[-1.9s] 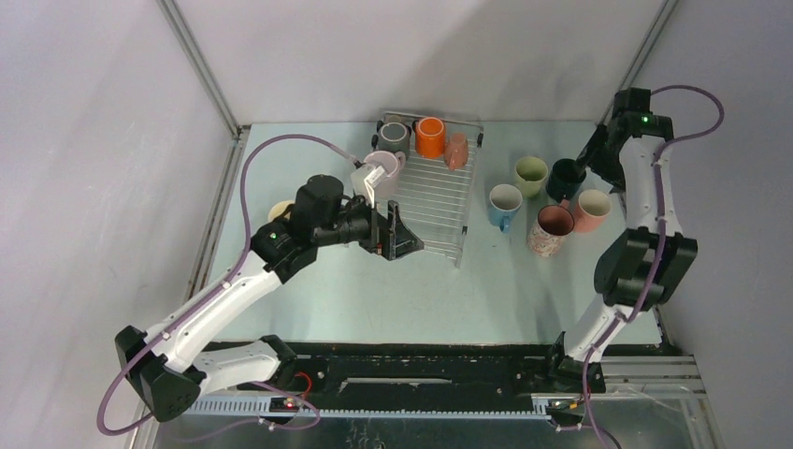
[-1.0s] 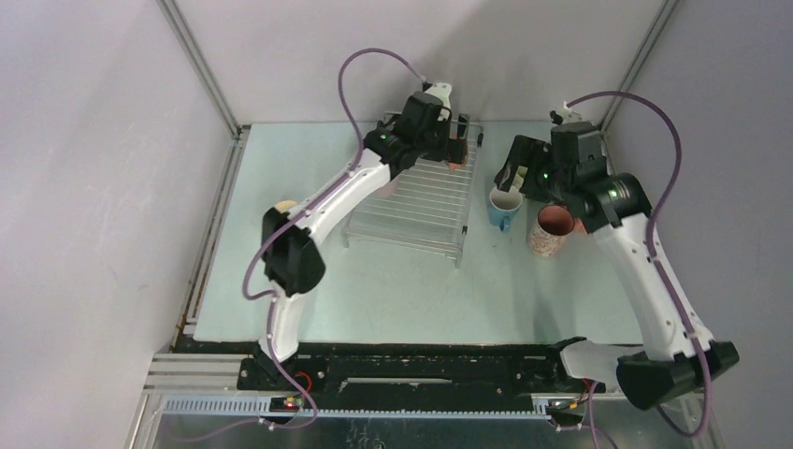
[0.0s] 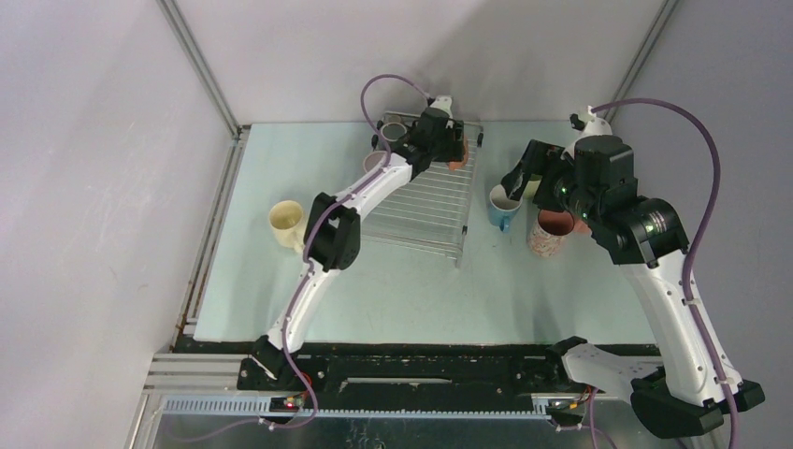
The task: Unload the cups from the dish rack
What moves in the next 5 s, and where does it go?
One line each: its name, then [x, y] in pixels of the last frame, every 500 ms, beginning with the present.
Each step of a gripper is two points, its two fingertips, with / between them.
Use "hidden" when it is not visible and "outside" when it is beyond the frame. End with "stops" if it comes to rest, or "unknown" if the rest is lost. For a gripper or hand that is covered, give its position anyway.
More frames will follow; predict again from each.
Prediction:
robot's left gripper: [445, 150]/[464, 151] [453, 152]/[464, 152] [455, 158]/[465, 157] [455, 160]/[465, 160] [458, 162]/[460, 162] [452, 165]/[455, 165] [452, 164]/[454, 164] [460, 162]/[462, 162] [448, 144]/[450, 143] [451, 150]/[452, 149] [449, 143]/[450, 142]
robot's right gripper: [505, 180]/[544, 188] [503, 184]/[542, 192] [501, 188]/[540, 195] [501, 192]/[539, 199] [500, 193]/[538, 200] [499, 191]/[537, 198] [496, 185]/[531, 195] [487, 182]/[518, 193] [467, 194]/[500, 194] [441, 180]/[476, 171] [443, 164]/[477, 156]

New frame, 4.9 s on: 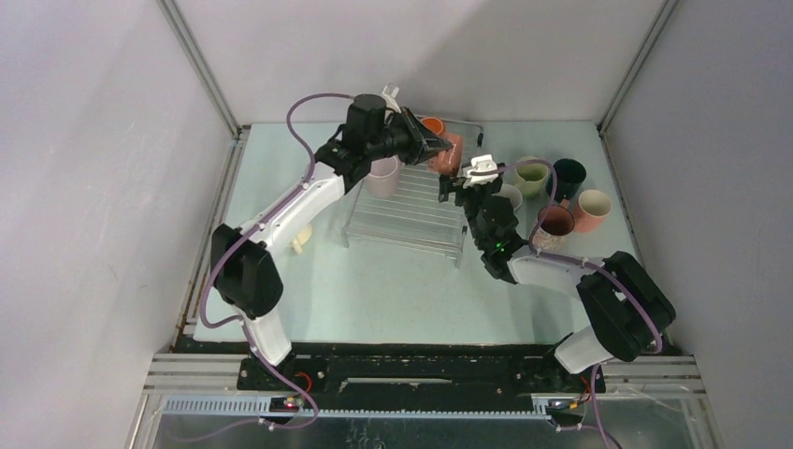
small salmon mug: [447, 154] [450, 149] [452, 145] [459, 152] [480, 171] [504, 208] [512, 250] [514, 264] stops
robot's left gripper: [449, 146]/[450, 145] [448, 140]/[449, 139] [447, 136]/[447, 135] [441, 141]/[452, 120] [427, 143]/[445, 124] [413, 162]/[438, 155] [408, 183]/[434, 182] [408, 189]/[433, 190] [409, 191]/[435, 192] [410, 192]/[436, 193] [390, 183]/[423, 184]
robot's right gripper: [442, 169]/[477, 161] [449, 157]/[473, 152] [464, 152]/[464, 152] [471, 158]/[471, 158] [494, 167]/[494, 167] [519, 229]/[520, 229] [522, 267]/[523, 267] [523, 277]/[524, 278] [521, 276]/[527, 279] [516, 268]/[535, 277] [514, 237]/[545, 250]

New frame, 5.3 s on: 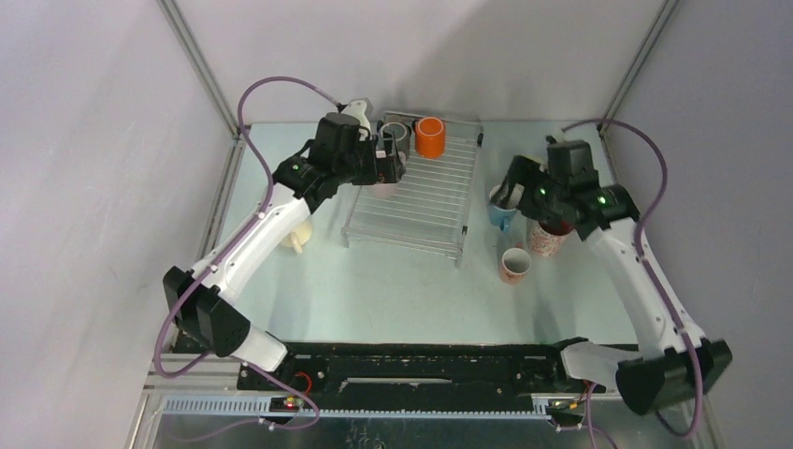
large pale pink mug: [382, 174] [382, 174] [382, 174] [384, 176] [389, 180] [396, 185] [396, 183] [396, 185] [394, 189] [391, 195] [389, 199]
robot's left gripper: [368, 171]/[403, 169] [358, 146]/[392, 147] [366, 147]/[397, 153] [373, 153]/[403, 158] [377, 159]/[408, 161] [381, 167]/[412, 168] [384, 149]/[415, 155] [396, 160]/[417, 165] [403, 165]/[411, 167] [399, 173]/[408, 175] [400, 178]/[407, 180]
robot's right gripper: [492, 201]/[526, 213] [457, 179]/[491, 186] [463, 197]/[498, 203] [463, 206]/[498, 210] [463, 207]/[497, 212] [461, 211]/[496, 216] [467, 207]/[502, 213] [469, 213]/[503, 219] stops

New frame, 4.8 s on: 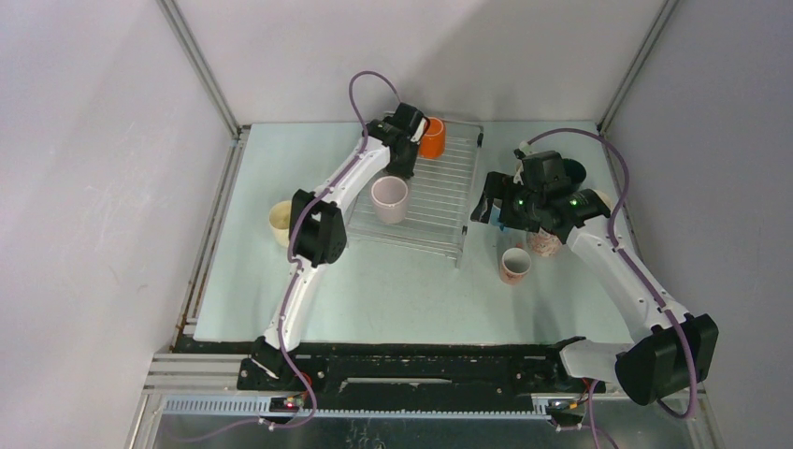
large pale pink mug: [389, 198] [390, 199] [391, 196] [398, 196] [397, 202] [396, 205] [396, 205] [400, 208] [396, 208] [400, 200] [411, 193]
robot's left gripper: [400, 177]/[406, 179] [402, 181]/[406, 182] [405, 178]/[410, 178] [408, 165]/[413, 166] [401, 169]/[406, 170] [396, 172]/[400, 173] [399, 172]/[403, 173] [402, 182]/[409, 183] [404, 183]/[407, 183] [408, 175]/[410, 175] [422, 165]/[424, 166]
robot's right gripper: [473, 217]/[506, 223] [473, 217]/[506, 223] [469, 213]/[501, 219] [462, 207]/[493, 214] [455, 210]/[486, 215] [453, 212]/[484, 217] [453, 212]/[484, 217] [452, 213]/[484, 217] [454, 210]/[486, 215] [448, 198]/[476, 199] [445, 189]/[466, 185]

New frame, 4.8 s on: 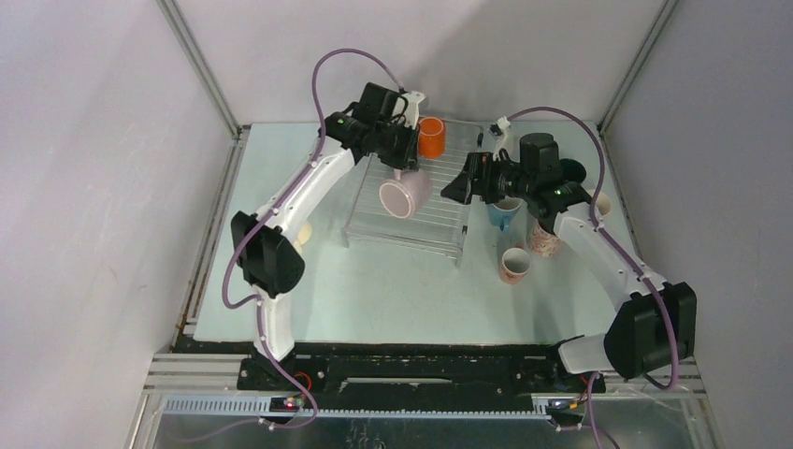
large pale pink mug: [405, 192] [422, 195] [432, 196] [441, 198] [449, 199] [458, 203] [486, 217] [552, 246] [587, 264] stops
robot's left gripper: [416, 166]/[418, 167] [434, 167]/[436, 168] [447, 167]/[448, 168] [454, 170]/[454, 171] [460, 170]/[460, 172] [450, 152]/[464, 168] [411, 139]/[440, 149] [416, 189]/[446, 203] [418, 209]/[447, 224] [418, 216]/[445, 232] [418, 219]/[444, 236]
robot's right gripper: [443, 191]/[467, 188] [442, 186]/[457, 179] [428, 197]/[434, 193] [437, 198]/[439, 198] [442, 198]/[442, 198] [445, 200]/[446, 200] [472, 213]/[474, 214] [541, 238]/[544, 240] [584, 249]/[587, 251] [585, 247]/[587, 250] [578, 247]/[580, 250]

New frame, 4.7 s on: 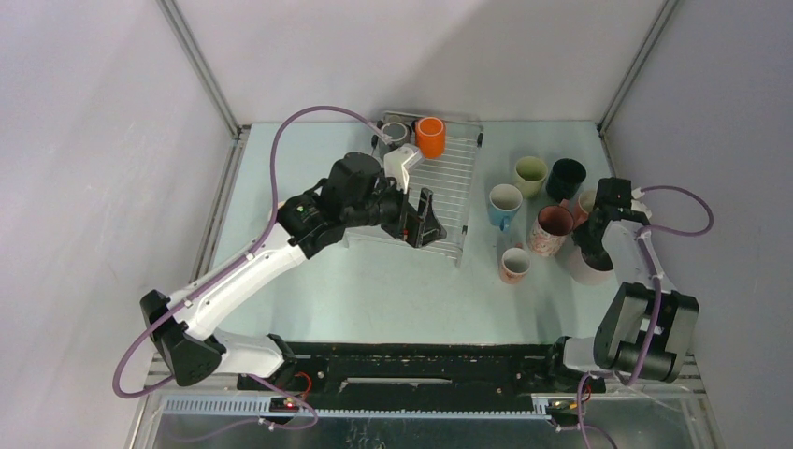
robot's left gripper: [418, 216]/[445, 233] [418, 220]/[445, 237] [418, 220]/[445, 237] [416, 221]/[443, 238] [405, 209]/[436, 223] [372, 138]/[409, 140] [376, 119]/[409, 120] [378, 131]/[409, 133] stops
robot's right gripper: [581, 246]/[582, 248] [578, 249]/[580, 251] [576, 246]/[585, 257] [585, 233]/[597, 247] [568, 200]/[591, 219] [496, 175]/[532, 188] [481, 184]/[518, 194] [475, 190]/[512, 197] [470, 195]/[507, 201] [467, 197]/[503, 203] [465, 200]/[501, 206]

